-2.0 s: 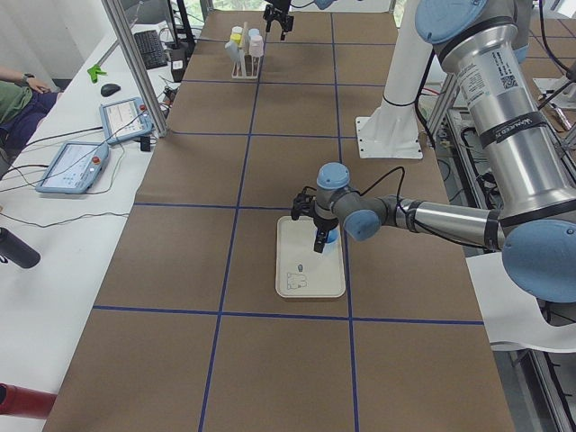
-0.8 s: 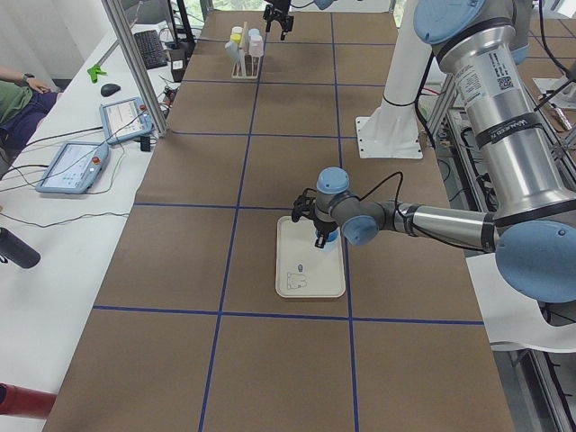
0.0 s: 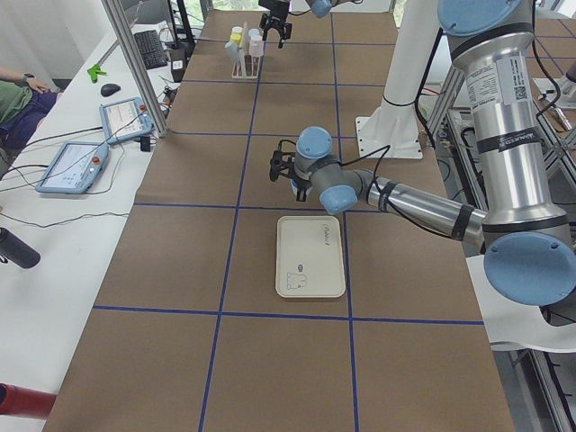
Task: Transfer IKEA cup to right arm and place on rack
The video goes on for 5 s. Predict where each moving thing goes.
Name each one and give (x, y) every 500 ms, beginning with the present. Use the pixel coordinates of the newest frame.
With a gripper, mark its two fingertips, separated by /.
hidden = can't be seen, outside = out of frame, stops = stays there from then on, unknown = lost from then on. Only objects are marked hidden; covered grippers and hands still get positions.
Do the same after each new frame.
robot's left gripper: (302, 196)/(302, 196) (289, 129)/(289, 129) (284, 99)/(284, 98) (284, 90)/(284, 90) (288, 88)/(288, 88) (291, 88)/(291, 88) (289, 88)/(289, 87) (289, 88)/(289, 87) (289, 86)/(289, 85) (290, 91)/(288, 76) (282, 103)/(279, 78)
robot's right gripper: (280, 49)/(266, 42) (279, 65)/(263, 58) (288, 84)/(270, 76) (297, 94)/(278, 85) (300, 93)/(280, 84) (300, 92)/(280, 83) (300, 91)/(280, 83) (300, 91)/(281, 83) (298, 91)/(282, 84) (297, 91)/(283, 85) (293, 89)/(279, 83)

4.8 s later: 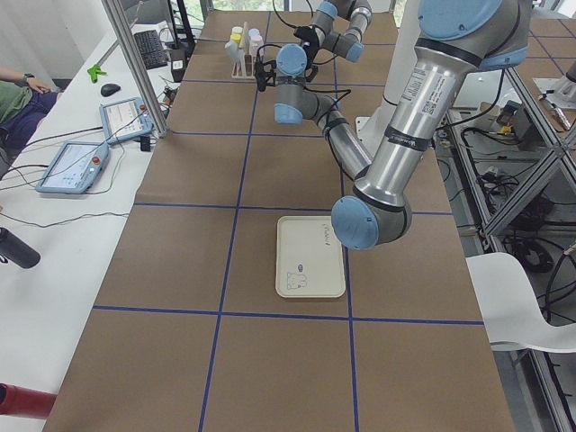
light blue cup: hidden hidden (261, 52) (256, 37) (251, 23) (250, 25) (252, 31) (254, 37) (255, 40) stops
robot's left gripper: (287, 96)/(285, 71) (274, 128)/(274, 103) (262, 183)/(266, 160) (260, 231)/(271, 207) stops
robot's right gripper: (297, 90)/(282, 84) (285, 84)/(272, 76) (273, 64)/(261, 56) (264, 43)/(253, 34) (261, 20)/(248, 14) (258, 13)/(245, 11) (258, 19)/(246, 19) (262, 23)/(250, 24) (262, 27)/(251, 28) stops

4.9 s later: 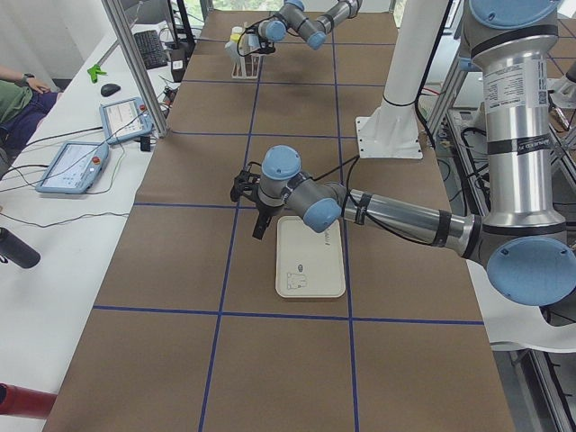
robot's left gripper: (259, 235)/(270, 211) (258, 233)/(269, 209) (258, 232)/(269, 208) (257, 233)/(268, 208) (252, 246)/(263, 221) (249, 275)/(264, 248) (258, 300)/(271, 269) (276, 327)/(284, 294) (286, 335)/(292, 301) (289, 342)/(293, 307) (283, 327)/(287, 294)
robot's right gripper: (261, 29)/(250, 30) (260, 31)/(248, 33) (261, 32)/(246, 33) (256, 27)/(239, 27) (256, 15)/(239, 9) (261, 0)/outside outside (297, 7)/outside (294, 6)/outside stops

